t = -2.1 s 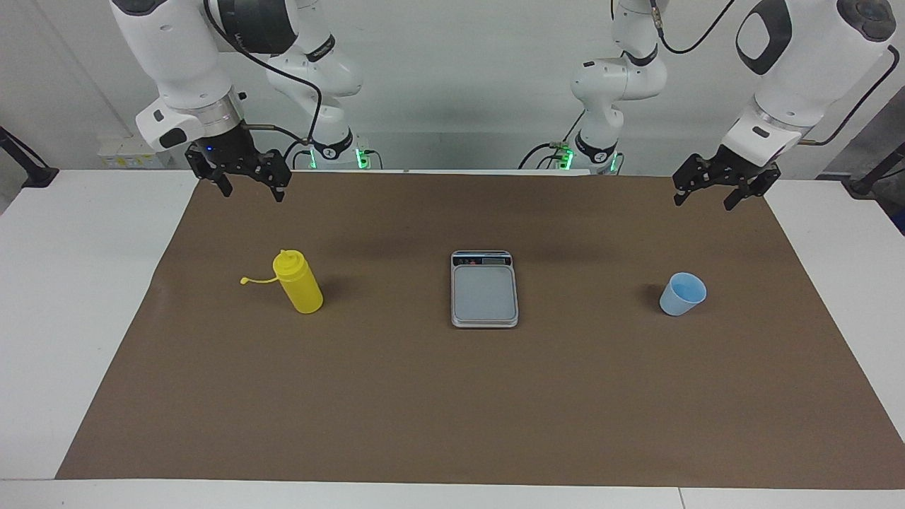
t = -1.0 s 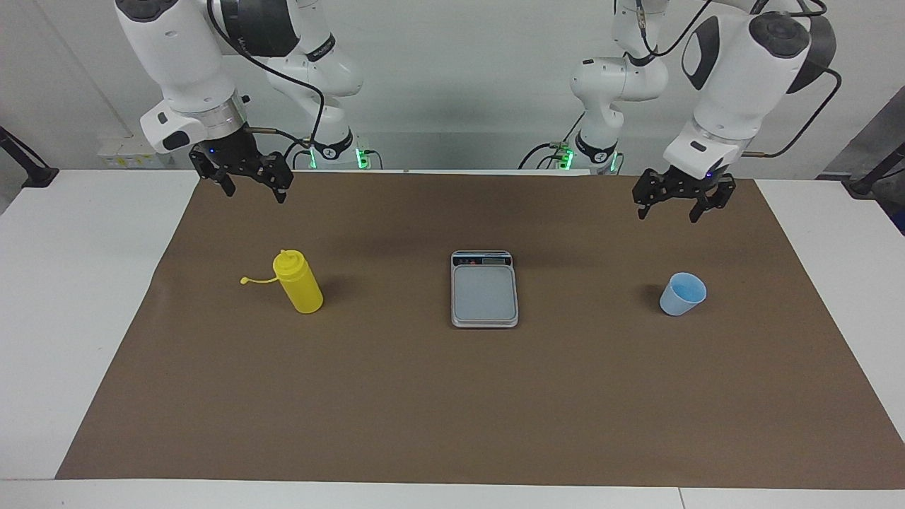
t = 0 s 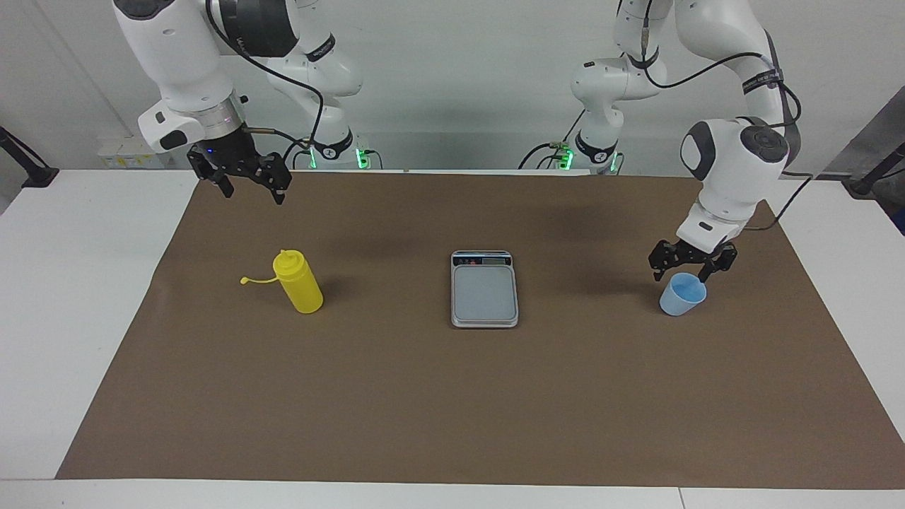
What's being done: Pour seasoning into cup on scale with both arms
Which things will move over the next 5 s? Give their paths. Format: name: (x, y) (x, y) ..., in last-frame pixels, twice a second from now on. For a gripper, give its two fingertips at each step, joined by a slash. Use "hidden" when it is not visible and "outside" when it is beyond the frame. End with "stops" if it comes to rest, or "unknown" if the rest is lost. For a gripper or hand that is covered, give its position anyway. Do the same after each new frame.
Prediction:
light blue cup: (682, 294) (682, 294) (682, 294) (682, 294) (682, 294) (682, 295) (681, 296) (680, 298) (681, 296) (639, 286) (582, 273)
robot's left gripper: (659, 280)/(701, 280) (652, 283)/(692, 284) (646, 291)/(686, 293) (648, 295)/(681, 296) (654, 297)/(673, 298) (658, 297)/(674, 298) (662, 298)/(670, 298) (667, 298)/(668, 298) (671, 296)/(672, 296) (633, 289)/(634, 289) (568, 276)/(569, 275)

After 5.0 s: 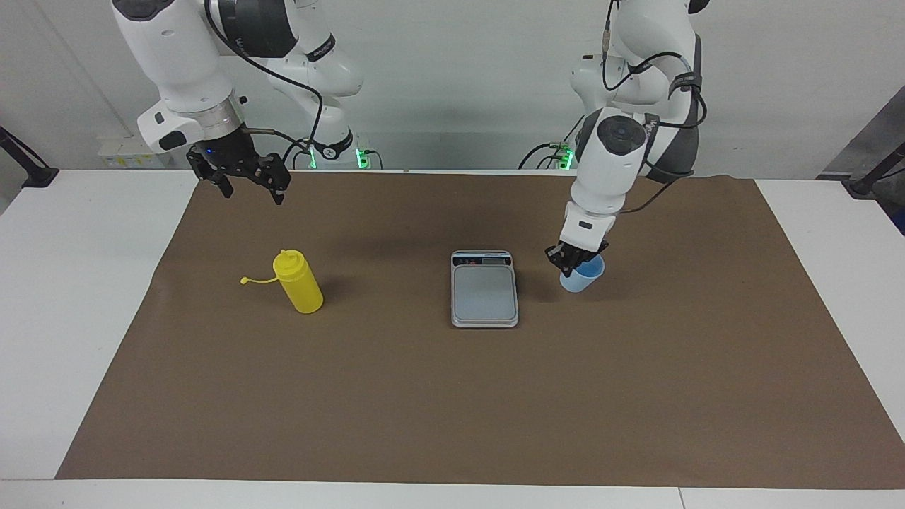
light blue cup: (581, 273) (537, 254) (520, 248) (508, 258) (499, 268) (493, 270) (487, 274) stops
robot's left gripper: (567, 276)/(569, 275) (519, 257)/(521, 256) (503, 251)/(505, 250) (491, 264)/(493, 263) (485, 277)/(486, 276) (474, 276)/(475, 275) (471, 282)/(473, 282) (471, 286)/(472, 285) (467, 288)/(478, 283) (471, 278)/(485, 271) (496, 267)/(511, 258)
robot's right gripper: (231, 194)/(278, 200) (230, 194)/(277, 200) (226, 194)/(274, 201) (227, 195)/(274, 202) (226, 203)/(272, 210) (227, 204)/(274, 211) (226, 205)/(275, 208) (228, 205)/(277, 207) (229, 205)/(277, 206) (230, 205)/(279, 205) (228, 222)/(277, 211)

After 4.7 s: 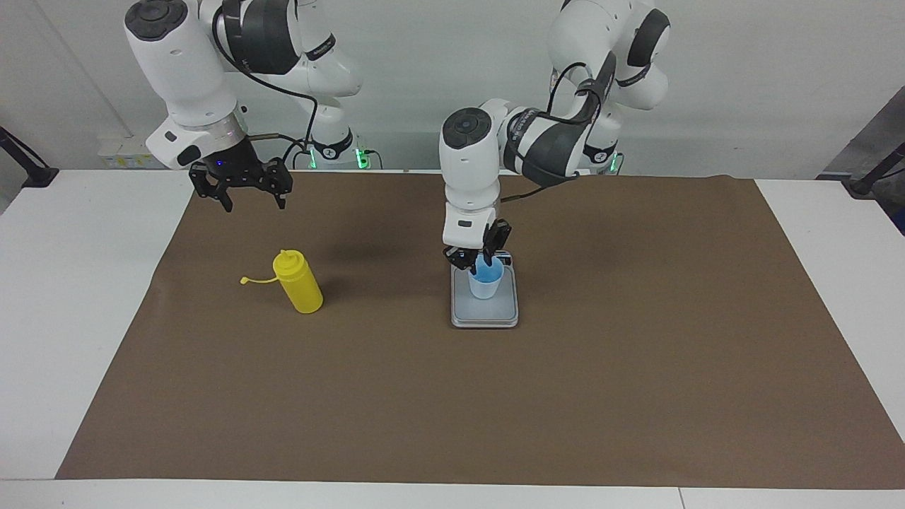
yellow squeeze bottle: (298, 283) (298, 283) (298, 283) (298, 283) (298, 283) (298, 284) (301, 284) (304, 285) (303, 287) (312, 284) (349, 279)
robot's left gripper: (473, 273)/(487, 265) (519, 267)/(535, 259) (598, 273)/(616, 269) (647, 276)/(666, 274) (658, 266)/(678, 264) (679, 230)/(701, 230) (679, 205)/(701, 205) (690, 209)/(713, 209) (695, 198)/(722, 198) (720, 178)/(752, 176) (702, 176)/(752, 175)
robot's right gripper: (231, 208)/(280, 206) (226, 229)/(273, 213) (229, 247)/(268, 221) (245, 266)/(275, 234) (265, 281)/(291, 249) (277, 299)/(305, 267) (287, 302)/(314, 270) (295, 304)/(321, 274) (300, 302)/(319, 282) (310, 300)/(328, 278) (350, 296)/(367, 274)

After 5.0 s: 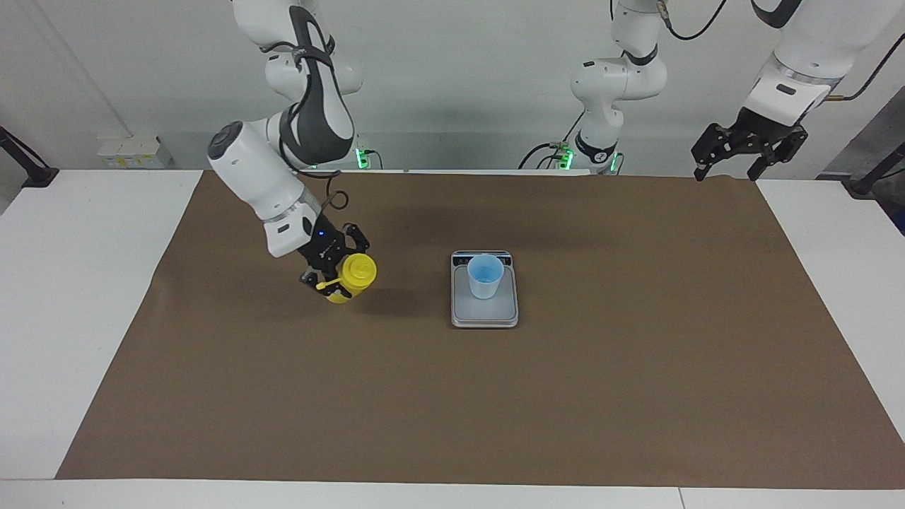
yellow squeeze bottle: (349, 279) (380, 273) (398, 272) (410, 272) (419, 271) (423, 268) (425, 265) (427, 261) (417, 245) (398, 240) (374, 250)
robot's left gripper: (701, 176)/(751, 176) (675, 175)/(726, 178) (676, 182)/(726, 184) (678, 182)/(727, 184) (679, 182)/(729, 182) (680, 182)/(729, 182) (680, 183)/(729, 183) (684, 182)/(734, 181) (690, 173)/(741, 173) stops
robot's right gripper: (350, 296)/(367, 274) (382, 289)/(396, 271) (406, 285)/(414, 271) (415, 284)/(418, 275) (420, 285)/(421, 281) (427, 278)/(425, 275) (427, 276)/(424, 274) (429, 273)/(426, 272) (418, 250)/(422, 249) (401, 252)/(410, 247) (377, 262)/(391, 253)

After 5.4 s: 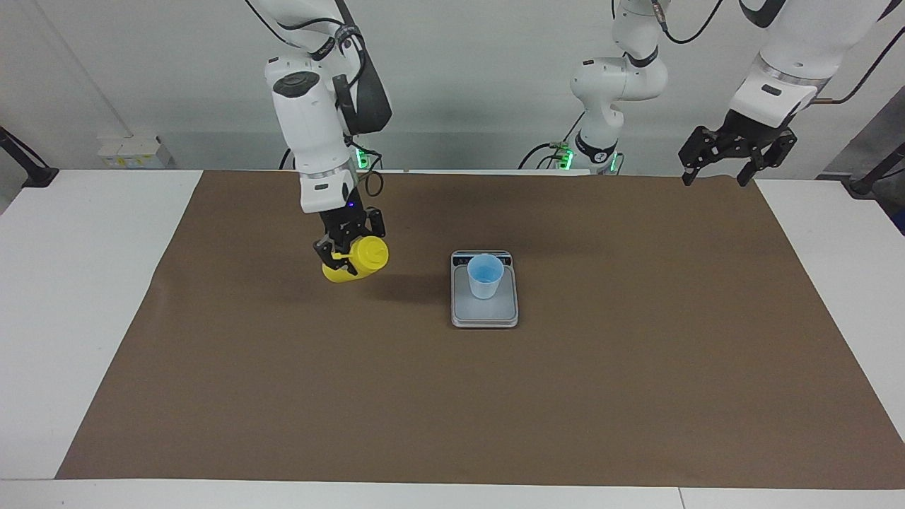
yellow squeeze bottle: (355, 260) (323, 267) (313, 272) stops
robot's left gripper: (690, 181)/(741, 181) (689, 196)/(739, 196) (692, 200)/(742, 199) (692, 200)/(742, 199) (693, 201)/(743, 201) (695, 202)/(745, 202) (695, 204)/(746, 203) (695, 204)/(745, 204) (693, 206)/(743, 205) stops
robot's right gripper: (353, 275)/(370, 263) (324, 283)/(339, 268) (315, 285)/(329, 271) (304, 290)/(331, 263) (287, 286)/(315, 259) (254, 276)/(279, 248) (214, 266)/(243, 236) (219, 245)/(258, 217) (227, 221)/(277, 206) (205, 197)/(257, 200) (231, 178)/(278, 189)

